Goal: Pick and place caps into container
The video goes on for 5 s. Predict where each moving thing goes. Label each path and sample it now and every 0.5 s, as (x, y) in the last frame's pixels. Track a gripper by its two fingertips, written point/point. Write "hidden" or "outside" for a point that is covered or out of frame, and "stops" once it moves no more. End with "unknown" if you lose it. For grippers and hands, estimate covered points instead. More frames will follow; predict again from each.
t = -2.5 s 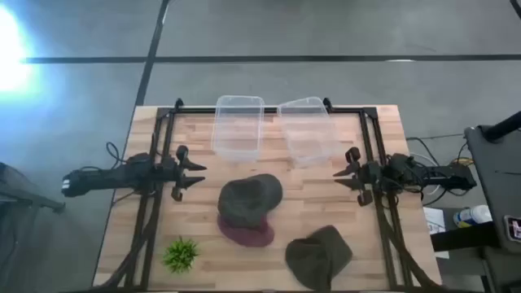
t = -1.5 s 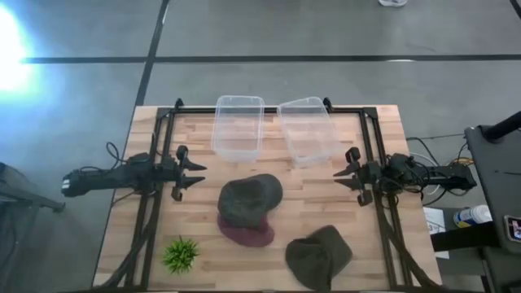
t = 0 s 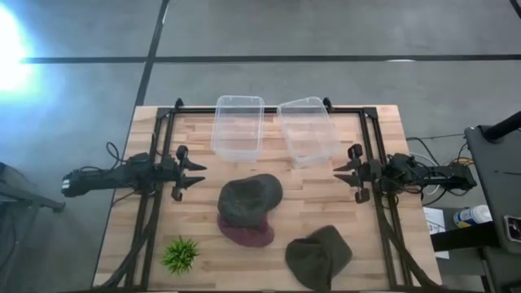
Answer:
robot's left gripper: (207, 170)/(206, 178) (207, 170)/(206, 178) (207, 170)/(206, 178) (207, 170)/(206, 178) (207, 170)/(206, 178) (206, 165)/(206, 174) (206, 164)/(205, 168) (205, 161)/(203, 159) (207, 176)/(207, 178) (226, 199)/(226, 202) (231, 213)/(231, 216)
robot's right gripper: (334, 174)/(334, 171) (336, 175)/(334, 173) (336, 175)/(334, 173) (336, 175)/(334, 173) (336, 174)/(334, 173) (342, 143)/(340, 143) (328, 166)/(327, 167) (314, 197)/(319, 197) (289, 206)/(294, 207) (277, 208)/(282, 209) (265, 206)/(270, 207)

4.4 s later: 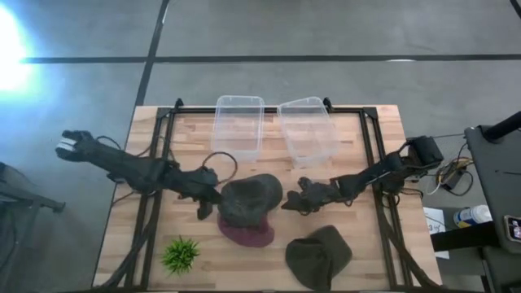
dark gray cap: (248, 200) (249, 200) (251, 199) (252, 201) (251, 200) (252, 198) (251, 194) (260, 171) (297, 116) (305, 123) (303, 130)
maroon cap: (246, 218) (247, 218) (255, 216) (258, 216) (260, 216) (263, 216) (265, 215) (269, 210) stops
robot's left gripper: (224, 197)/(224, 200) (229, 209)/(229, 213) (237, 220)/(237, 223) (240, 222)/(240, 225) (243, 224)/(243, 227) (243, 224)/(243, 227) (240, 220)/(240, 223) (228, 194)/(228, 197) (230, 187)/(231, 189) (235, 192)/(236, 195) (237, 194)/(238, 197)
robot's right gripper: (281, 207)/(286, 208) (265, 209)/(270, 210) (267, 202)/(272, 204) (267, 201)/(273, 203) (260, 192)/(264, 193) (250, 192)/(254, 190) (249, 195)/(249, 195) (253, 175)/(253, 175) (295, 115)/(295, 115) (300, 129)/(301, 129) (314, 150)/(319, 146)

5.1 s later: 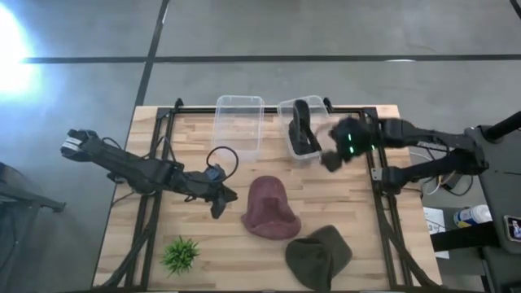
dark olive cap: (317, 257) (317, 257) (317, 257) (313, 253) (303, 244) (293, 235) (290, 230) (302, 168) (319, 98) (303, 118) (300, 125)
maroon cap: (269, 210) (269, 210) (269, 210) (267, 208) (260, 202) (253, 196) stops
robot's right gripper: (321, 165)/(327, 161) (345, 235)/(352, 234) (357, 265)/(363, 262) (335, 267)/(340, 266) (318, 235)/(324, 236) (306, 224)/(312, 225) (302, 218)/(302, 218) (315, 164)/(315, 164) (337, 104)/(337, 104) (312, 126)/(314, 126) (305, 134)/(313, 129)

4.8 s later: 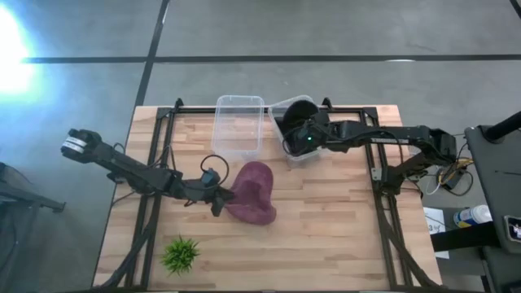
maroon cap: (252, 195) (257, 196) (264, 199) (268, 204) (256, 200) (240, 189) (234, 195) (229, 201) (239, 203) (243, 224) (249, 222)
robot's left gripper: (234, 193)/(235, 195) (233, 200)/(235, 203) (253, 212)/(254, 215) (259, 217)/(261, 220) (226, 205)/(228, 208) (240, 180)/(242, 181) (240, 234)/(242, 236) (214, 202)/(216, 204) (236, 195)/(238, 196) (241, 220)/(243, 222) (246, 211)/(248, 213)
robot's right gripper: (309, 133)/(315, 132) (302, 173)/(309, 168) (294, 206)/(301, 202) (291, 206)/(297, 201) (288, 203)/(295, 199) (286, 203)/(293, 199) (287, 206)/(294, 201) (278, 206)/(284, 202) (275, 204)/(281, 201) (274, 200)/(280, 197) (272, 207)/(277, 205)

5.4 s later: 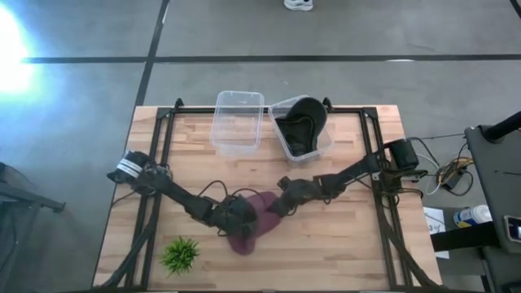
maroon cap: (253, 221) (251, 203) (250, 185) (245, 126) (244, 117) (244, 126) stops
robot's left gripper: (254, 216)/(256, 218) (260, 213)/(262, 216) (253, 188)/(255, 191) (239, 172)/(240, 176) (236, 172)/(238, 175) (233, 173)/(235, 177) (232, 170)/(233, 173) (246, 182)/(246, 186) (239, 196)/(238, 199) (220, 187)/(219, 190) (217, 166)/(217, 169)
robot's right gripper: (266, 209)/(270, 206) (267, 210)/(267, 210) (270, 204)/(270, 204) (265, 123)/(265, 123) (246, 116)/(247, 116) (241, 122)/(246, 114) (305, 132)/(313, 122) (333, 184)/(326, 172) (332, 188)/(326, 178) (325, 195)/(321, 186) (325, 201)/(323, 192)

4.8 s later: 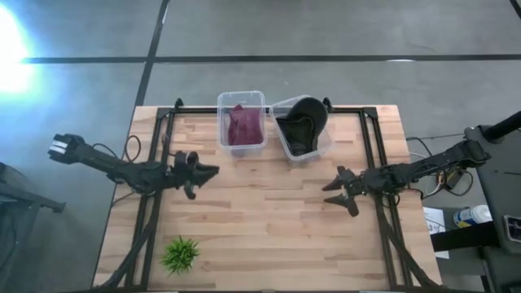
robot's left gripper: (218, 169)/(218, 172) (215, 171)/(215, 175) (208, 163)/(208, 167) (205, 169)/(205, 173) stops
robot's right gripper: (324, 200)/(322, 191) (325, 201)/(323, 192) (325, 201)/(323, 192) (325, 201)/(323, 192) (325, 201)/(323, 192) (325, 201)/(323, 192) (326, 201)/(324, 191) (333, 188)/(330, 176) (335, 191)/(331, 178) (332, 192)/(328, 180) (331, 192)/(327, 181)

